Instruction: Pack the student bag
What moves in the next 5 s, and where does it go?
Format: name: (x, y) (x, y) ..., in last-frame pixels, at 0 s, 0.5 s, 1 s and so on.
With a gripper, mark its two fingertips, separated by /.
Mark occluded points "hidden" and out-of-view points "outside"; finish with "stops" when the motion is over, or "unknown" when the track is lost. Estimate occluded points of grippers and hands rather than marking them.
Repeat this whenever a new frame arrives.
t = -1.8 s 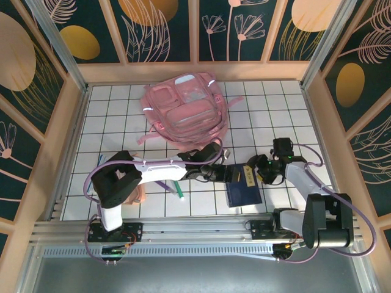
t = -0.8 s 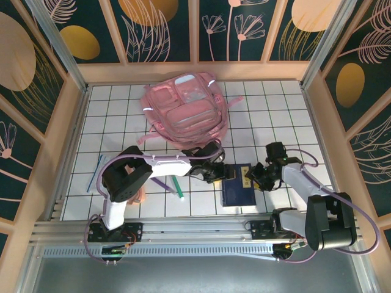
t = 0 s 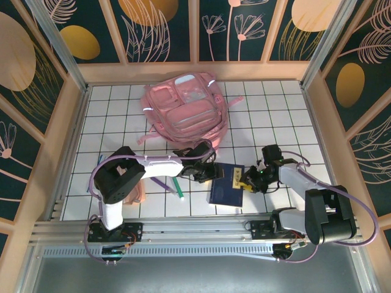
dark blue notebook: (227, 185) (227, 185) (228, 184) (228, 182) (226, 179) (219, 167) (211, 154) (211, 149) (224, 136) (242, 133) (249, 135)
robot's left gripper: (212, 179)/(221, 177) (213, 179)/(220, 177) (215, 177)/(219, 176) (221, 175)/(225, 174) (224, 177)/(226, 177) (215, 158)/(216, 158) (207, 149)/(208, 149) (202, 146)/(203, 146) (194, 141)/(199, 140) (191, 123)/(200, 132) (192, 130)/(196, 137)
robot's right gripper: (240, 184)/(243, 187) (240, 185)/(243, 188) (240, 185)/(243, 188) (239, 185)/(242, 187) (237, 183)/(241, 187) (226, 163)/(233, 169) (217, 156)/(219, 158) (212, 154)/(211, 155) (216, 149)/(216, 149) (246, 134)/(247, 135) (254, 136)/(255, 137)

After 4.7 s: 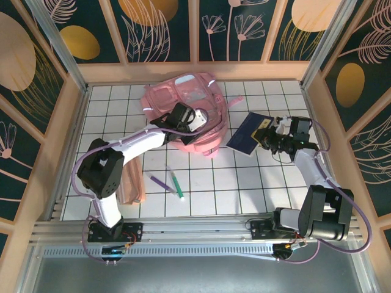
dark blue notebook: (250, 134) (248, 135) (247, 137) (234, 138) (211, 128) (195, 112) hidden hidden hidden hidden hidden
pink backpack: (186, 112) (186, 112) (186, 112) (187, 114) (190, 118) (191, 118) (192, 118) (191, 118) (188, 118) stops
robot's left gripper: (190, 127)/(196, 134) (197, 133)/(201, 141) (200, 136)/(200, 137) (194, 113)/(194, 113) (192, 89)/(192, 89) (195, 90)/(196, 90) (199, 87)/(199, 88) (193, 89)/(193, 89) (185, 91)/(185, 91) (184, 104)/(184, 104) (189, 122)/(189, 122)
robot's right gripper: (252, 135)/(252, 136) (254, 136)/(255, 137) (254, 137)/(254, 138) (236, 143)/(237, 144) (216, 132)/(216, 133) (195, 108)/(195, 109) (185, 103)/(185, 105) (190, 107)/(191, 115) (211, 115)/(215, 122) (229, 135)/(239, 137) (249, 121)/(257, 128)

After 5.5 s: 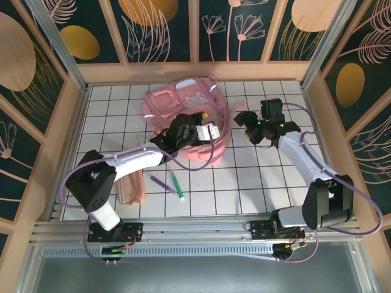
pink backpack: (190, 117) (191, 117) (191, 117) (199, 115) (207, 114) (216, 112) (224, 112) (224, 112) (224, 112) (221, 114) (216, 116)
robot's left gripper: (206, 117)/(210, 132) (148, 110)/(166, 112) (138, 124)/(151, 118) (152, 125)/(153, 124) (167, 126)/(167, 126) (187, 129)/(187, 129) (196, 132)/(196, 132) (197, 131)/(197, 131) (199, 130)/(199, 130) (190, 132)/(190, 132) (184, 132)/(184, 132)
robot's right gripper: (236, 122)/(245, 133) (222, 123)/(236, 125) (216, 128)/(229, 129) (212, 137)/(223, 136) (193, 157)/(204, 153) (217, 147)/(224, 147) (202, 143)/(212, 143) (199, 139)/(209, 140) (207, 138)/(207, 138) (215, 145)/(215, 145) (226, 152)/(227, 152)

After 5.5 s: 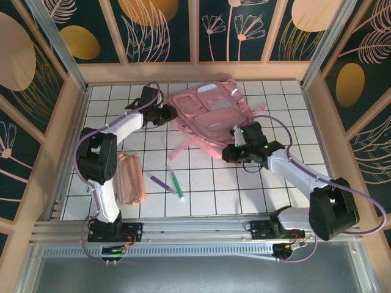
pink backpack: (212, 117) (210, 120) (208, 123) (207, 124) (207, 124) (210, 123) (208, 123) (206, 120) (206, 121) (205, 120) (203, 124)
robot's left gripper: (170, 118)/(175, 115) (160, 142)/(171, 132) (178, 151)/(187, 141) (185, 149)/(185, 149) (180, 141)/(180, 140) (174, 135)/(174, 134) (163, 139)/(173, 132) (174, 151)/(183, 141) (177, 144)/(177, 144) (172, 136)/(172, 136) (164, 142)/(172, 133)
robot's right gripper: (222, 156)/(223, 156) (199, 162)/(199, 162) (192, 163)/(193, 163) (190, 163)/(190, 163) (199, 158)/(200, 158) (209, 161)/(209, 161) (195, 163)/(195, 163) (185, 161)/(185, 161) (186, 159)/(187, 159) (210, 157)/(210, 157) (189, 163)/(190, 163)

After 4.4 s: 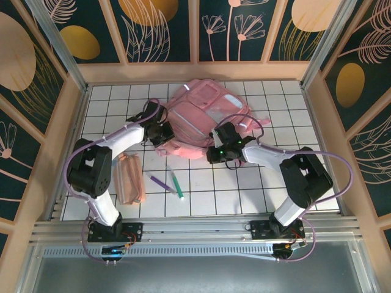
pink backpack: (206, 120) (204, 123) (202, 127) (200, 129) (203, 126) (207, 122) (218, 118) (224, 117) (226, 117) (229, 116) (233, 121)
robot's left gripper: (170, 137)/(170, 137) (161, 130)/(169, 122) (167, 151)/(175, 141) (158, 140)/(171, 128) (169, 154)/(175, 148) (168, 144)/(169, 144) (181, 143)/(188, 137) (205, 139)/(219, 136) (172, 131)/(184, 129) (182, 140)/(185, 139) (205, 155)/(206, 155)
robot's right gripper: (209, 158)/(209, 158) (196, 163)/(197, 163) (187, 168)/(187, 168) (184, 162)/(184, 162) (181, 158)/(181, 158) (196, 159)/(197, 159) (226, 151)/(226, 151) (246, 138)/(256, 144) (209, 128)/(221, 128) (211, 135)/(223, 132) (229, 130)/(229, 130)

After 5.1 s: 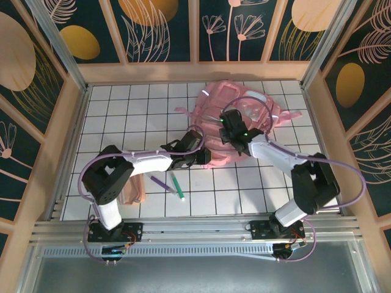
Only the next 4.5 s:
pink backpack: (233, 123) (229, 124) (226, 134) (227, 137) (227, 136) (228, 135) (226, 133) (222, 131) (216, 129) (212, 130)
robot's left gripper: (205, 156)/(209, 156) (189, 125)/(202, 139) (200, 115)/(203, 131) (211, 122)/(209, 139) (211, 130)/(209, 146) (215, 134)/(215, 134) (212, 135)/(212, 135) (207, 130)/(207, 130) (201, 124)/(201, 124) (199, 126)/(199, 126)
robot's right gripper: (230, 129)/(230, 129) (226, 126)/(226, 126) (226, 138)/(226, 138) (227, 138)/(227, 137) (225, 139)/(225, 139) (224, 135)/(226, 133) (256, 133)/(267, 137) (252, 131)/(261, 134) (245, 139)/(251, 132) (250, 144)/(255, 136)

